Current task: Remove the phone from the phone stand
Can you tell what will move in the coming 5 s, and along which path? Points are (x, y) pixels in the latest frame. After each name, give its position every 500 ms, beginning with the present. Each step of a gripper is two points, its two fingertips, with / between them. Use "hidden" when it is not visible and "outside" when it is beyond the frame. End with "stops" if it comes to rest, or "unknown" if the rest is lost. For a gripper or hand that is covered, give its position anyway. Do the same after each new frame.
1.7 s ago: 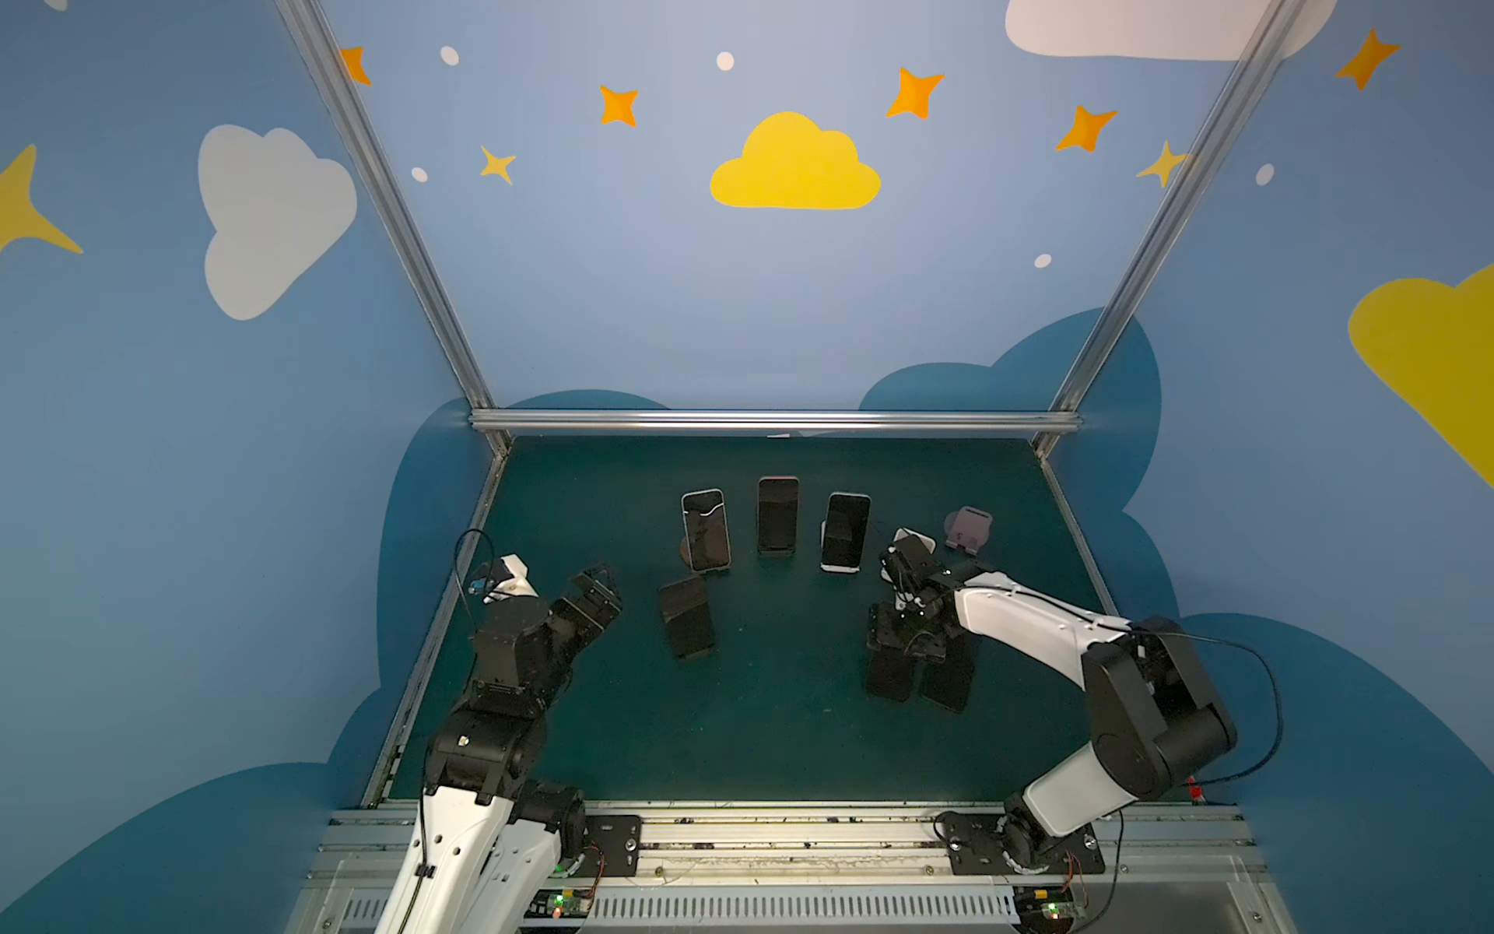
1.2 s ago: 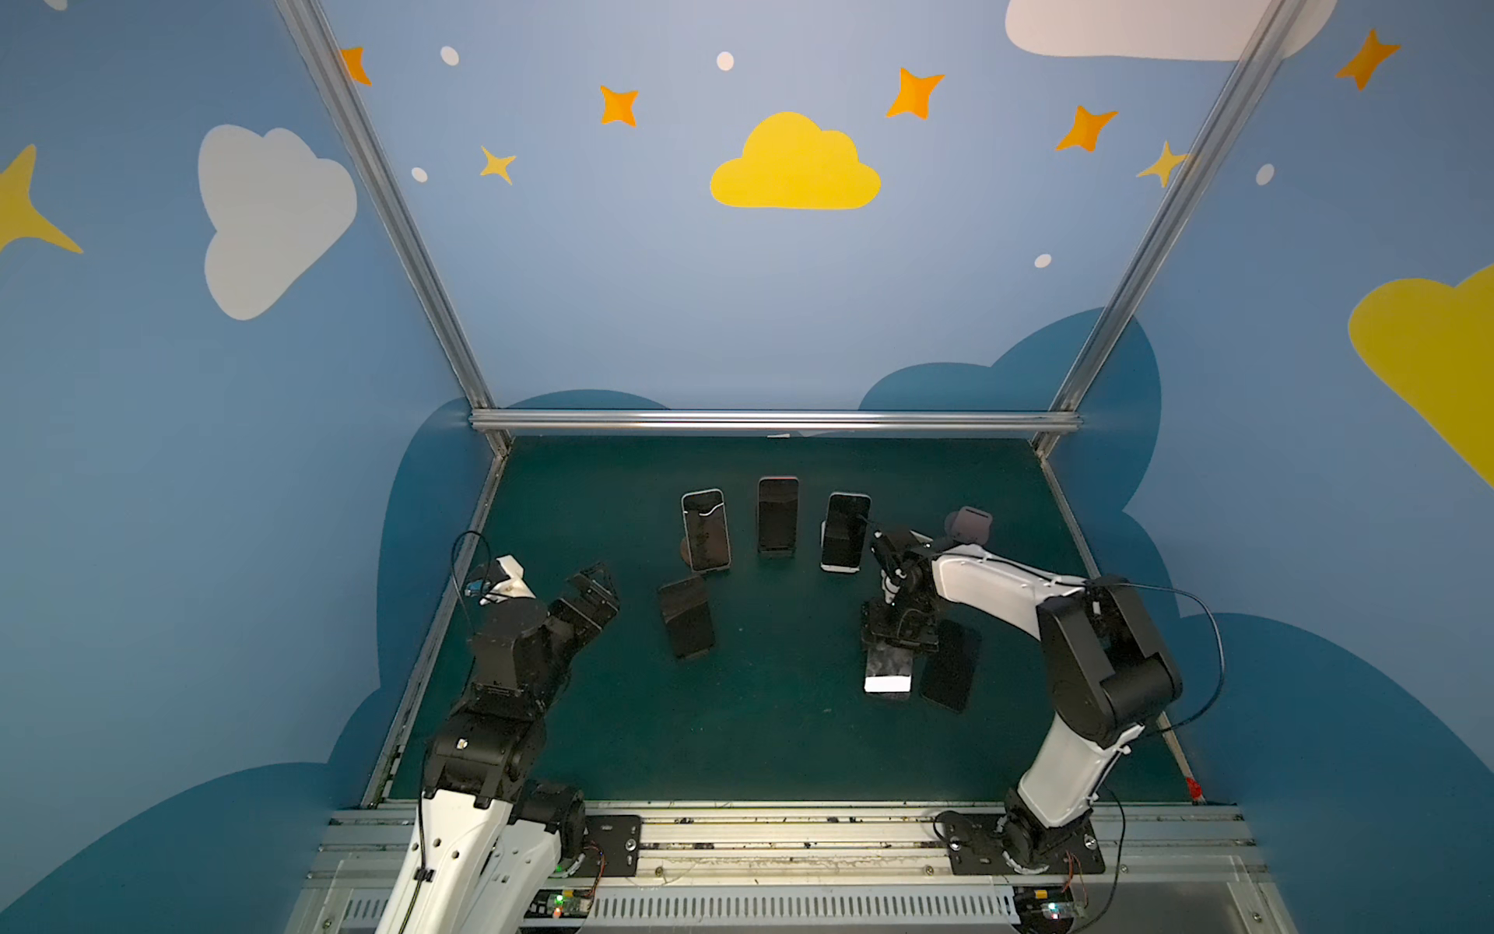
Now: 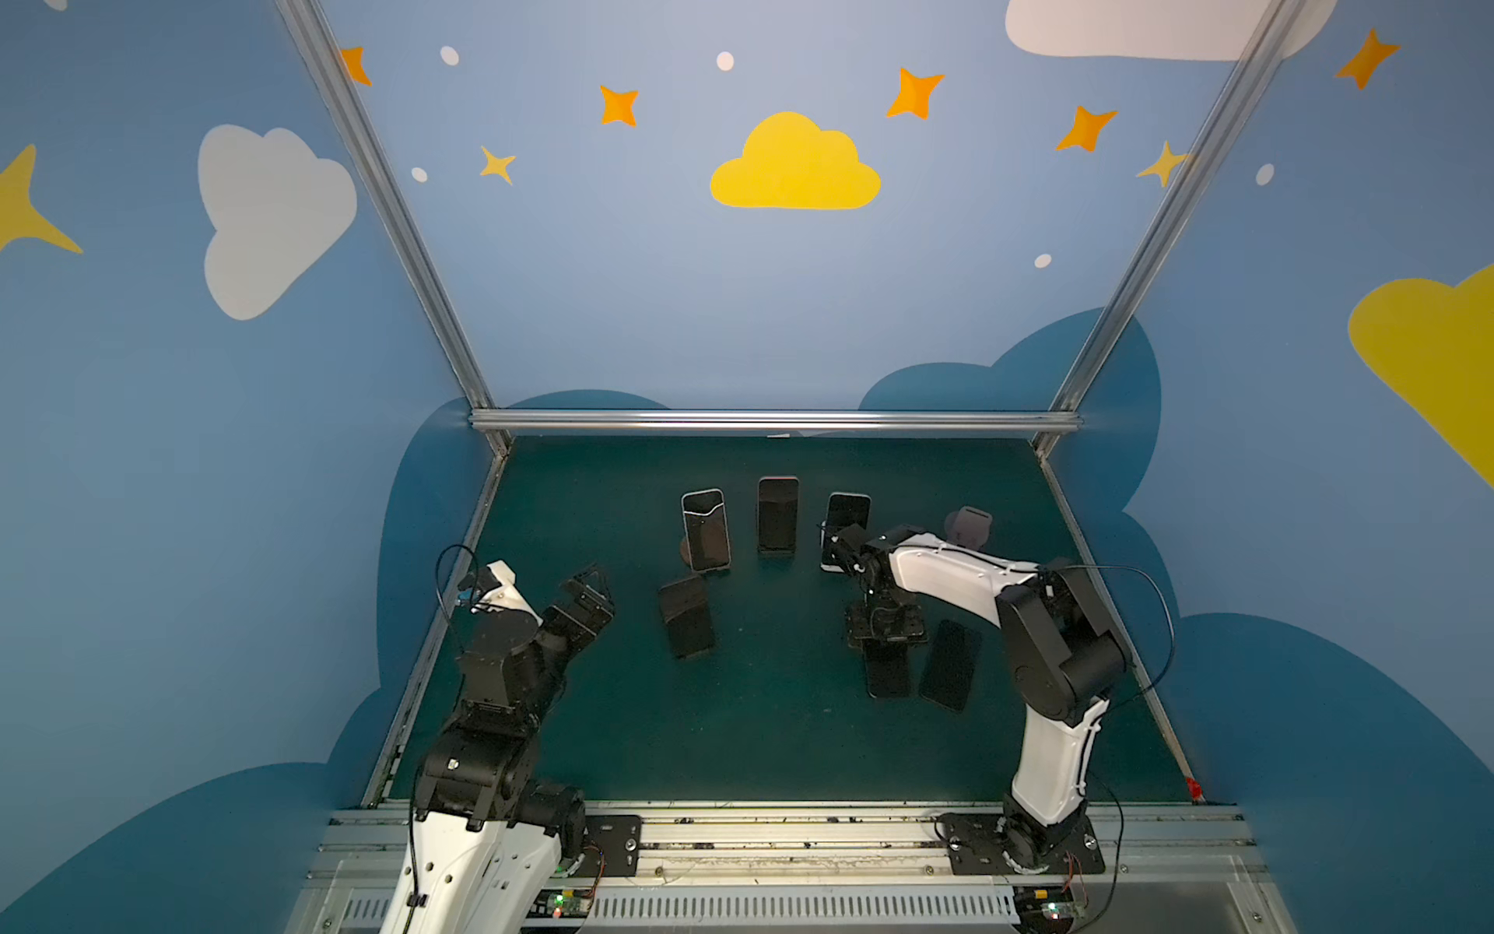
white phone stand: (908, 558) (908, 558) (908, 558) (908, 558) (908, 558) (908, 542) (911, 516) (916, 511) (917, 511) hidden hidden
right gripper: (852, 640)/(920, 640) (854, 640)/(923, 640) (864, 606)/(933, 611) (885, 532)/(952, 551) (884, 536)/(943, 551) (889, 522)/(937, 535) (891, 498)/(941, 510) (901, 487)/(955, 502) (888, 492)/(942, 504) (839, 519)/(894, 525) (818, 523)/(874, 527)

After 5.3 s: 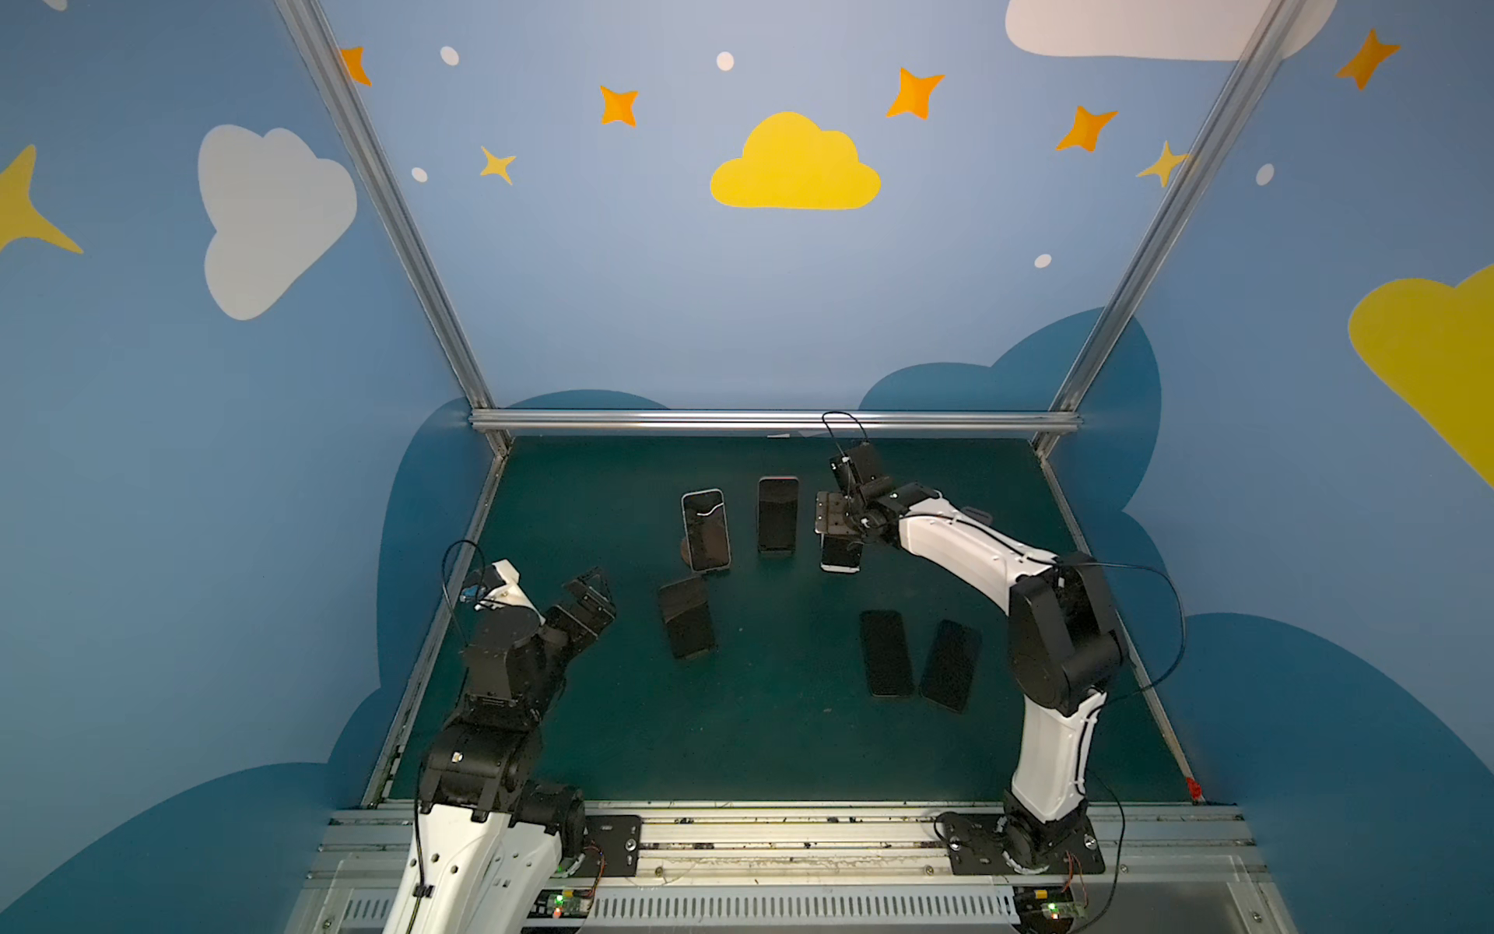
silver-edged black phone: (845, 530) (845, 530) (845, 530) (845, 530) (845, 531) (844, 532) (843, 534) (842, 553) (839, 600) (829, 633) (817, 663)
right gripper: (817, 525)/(873, 530) (817, 530)/(873, 535) (818, 529)/(872, 534) (820, 528)/(871, 533) (821, 529)/(870, 533) (821, 531)/(870, 536) (820, 533)/(869, 538) (818, 552)/(868, 555) (813, 594)/(866, 595) (802, 623)/(856, 622) (789, 649)/(843, 647)

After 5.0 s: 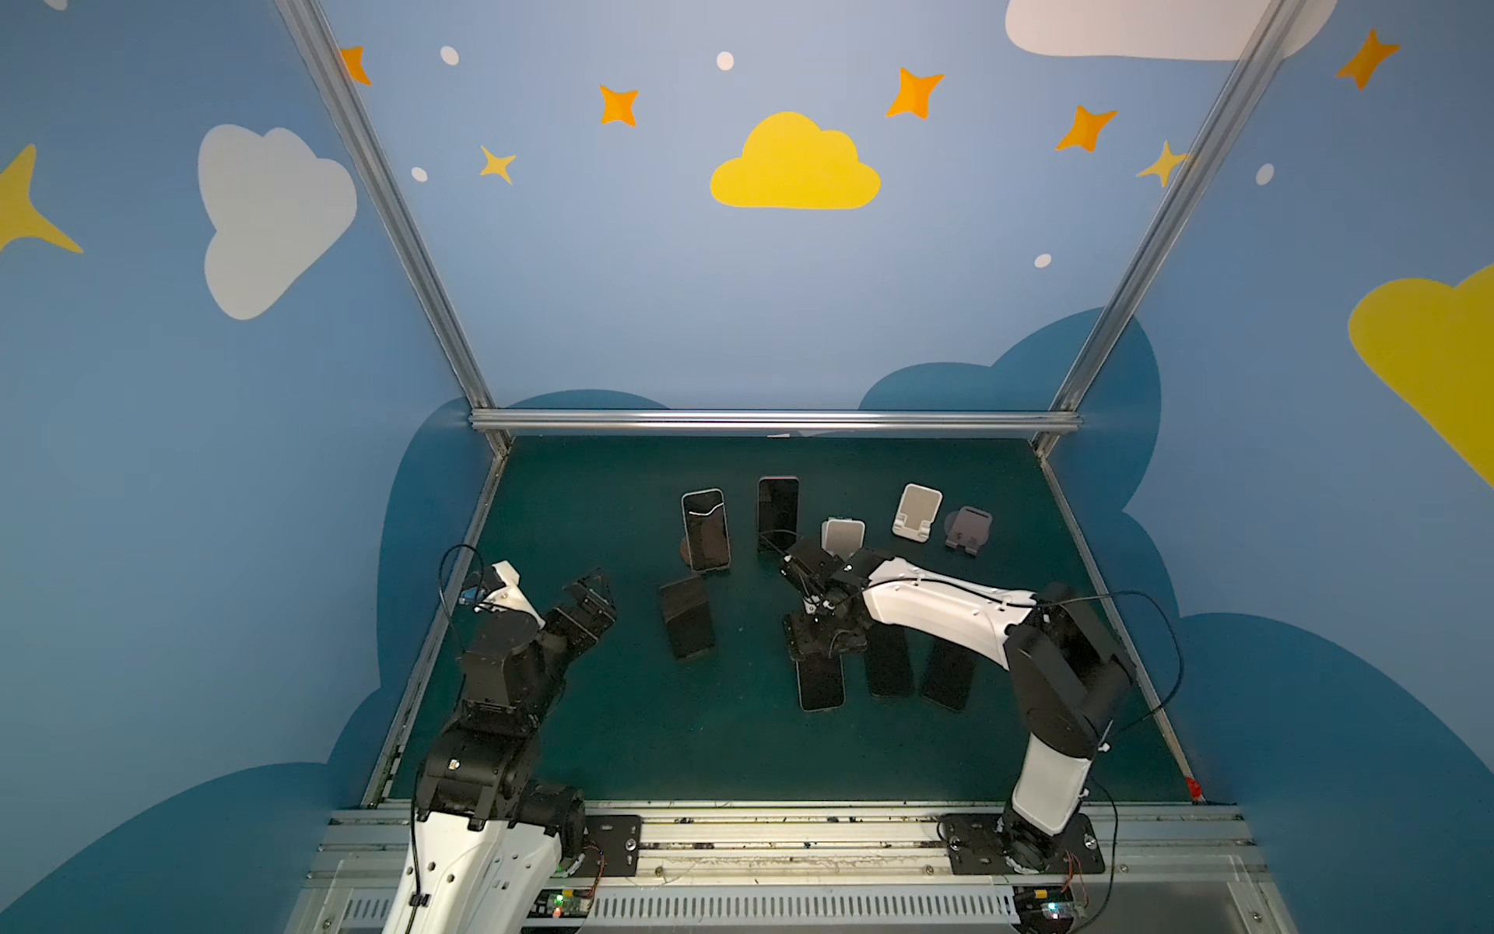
white phone stand: (843, 544) (843, 544) (843, 544) (843, 544) (843, 544) (843, 544) (843, 544) (844, 543) (855, 531) (875, 509) (875, 509)
right gripper: (789, 649)/(843, 647) (791, 645)/(844, 643) (796, 647)/(850, 644) (794, 642)/(857, 640) (794, 637)/(864, 633) (808, 577)/(880, 574) (811, 547)/(878, 549) (818, 533)/(873, 537) (834, 520)/(877, 523) (852, 499)/(897, 502) (834, 490)/(893, 494)

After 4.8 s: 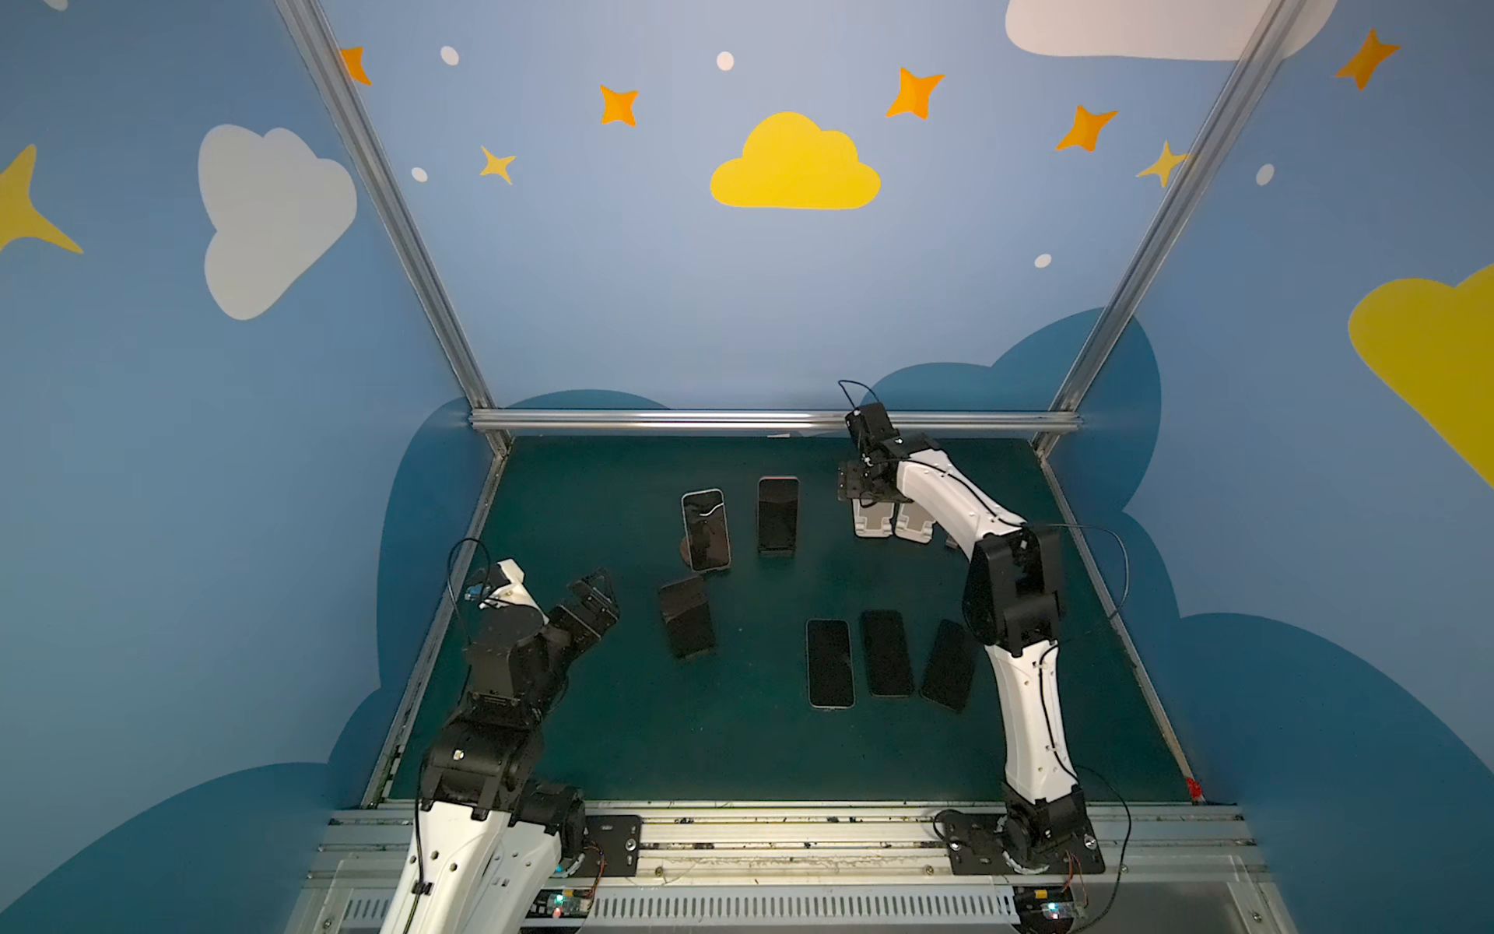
gray-edged black phone: (777, 514) (777, 514) (777, 514) (777, 514) (777, 514) (777, 514) (777, 514) (777, 514) (776, 511) (773, 514) (767, 544)
right gripper: (843, 495)/(901, 500) (817, 481)/(878, 483) (766, 521)/(824, 523) (756, 514)/(815, 516) (749, 513)/(807, 516) (749, 521)/(805, 523) (750, 520)/(802, 522) (752, 518)/(801, 518) (750, 517)/(799, 517) (748, 521)/(797, 520) (741, 553)/(792, 547)

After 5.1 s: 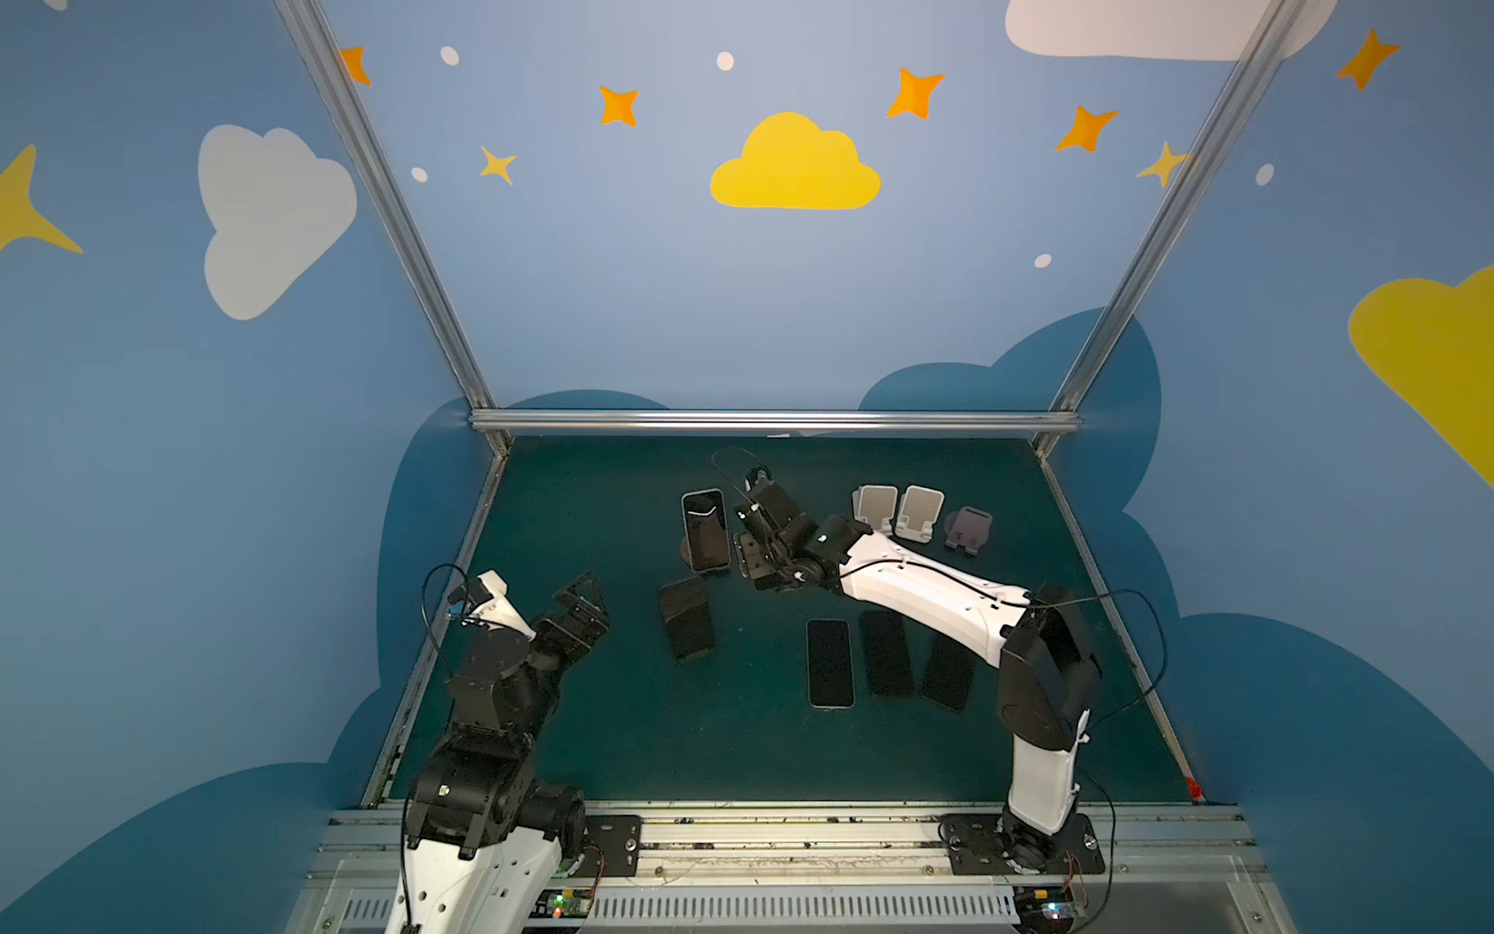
gray-edged black phone: (766, 549) (768, 584) (772, 634) (766, 658) (768, 655) (771, 661) stops
right gripper: (740, 558)/(791, 551) (738, 595)/(794, 584) (742, 632)/(798, 623) (738, 653)/(794, 647) (740, 652)/(796, 647) (743, 657)/(799, 652) (741, 661)/(801, 655) (737, 665)/(803, 656) (737, 663)/(806, 653) (740, 651)/(812, 641) (744, 608)/(811, 598)

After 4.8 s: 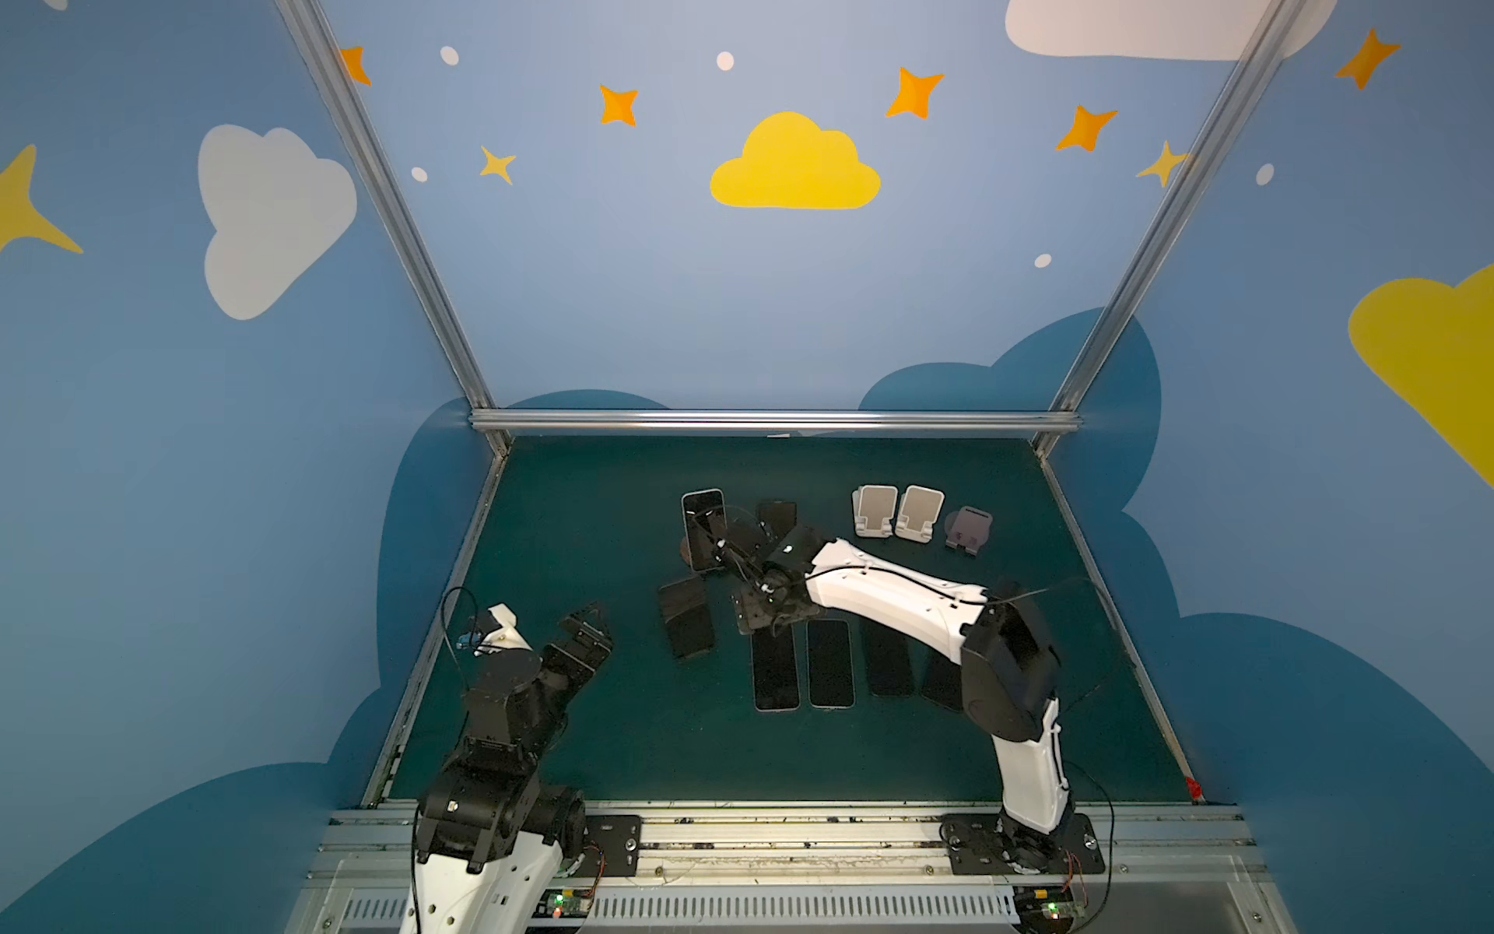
black phone stand: (777, 528) (777, 528) (777, 528) (779, 526) (801, 513) (828, 501) stops
right gripper: (742, 628)/(812, 616) (746, 577)/(808, 571) (749, 537)/(805, 535) (752, 528)/(804, 528) (778, 514)/(822, 514) (806, 500)/(853, 500) (797, 500)/(851, 500) (801, 467)/(857, 467) (737, 541)/(785, 528) (681, 610)/(725, 588) (661, 653)/(711, 637)

